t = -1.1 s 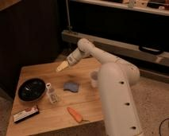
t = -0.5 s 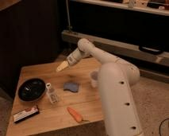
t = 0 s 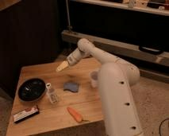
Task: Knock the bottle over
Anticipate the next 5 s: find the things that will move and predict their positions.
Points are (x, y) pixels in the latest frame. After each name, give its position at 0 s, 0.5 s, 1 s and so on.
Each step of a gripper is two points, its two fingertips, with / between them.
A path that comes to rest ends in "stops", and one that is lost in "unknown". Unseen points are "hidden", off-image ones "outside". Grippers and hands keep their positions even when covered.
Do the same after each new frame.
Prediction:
small clear bottle with white cap: (52, 94) (52, 94) (52, 94) (52, 94) (52, 94) (52, 94) (52, 94) (52, 94) (52, 94) (52, 94) (58, 94)
robot's right gripper: (57, 71)/(66, 68) (57, 71)/(66, 68) (57, 71)/(66, 68) (57, 70)/(67, 65) (57, 70)/(66, 63) (60, 69)/(63, 66) (52, 72)/(53, 71) (45, 75)/(45, 74) (41, 79)/(41, 78) (39, 85)/(40, 84) (46, 86)/(46, 85)

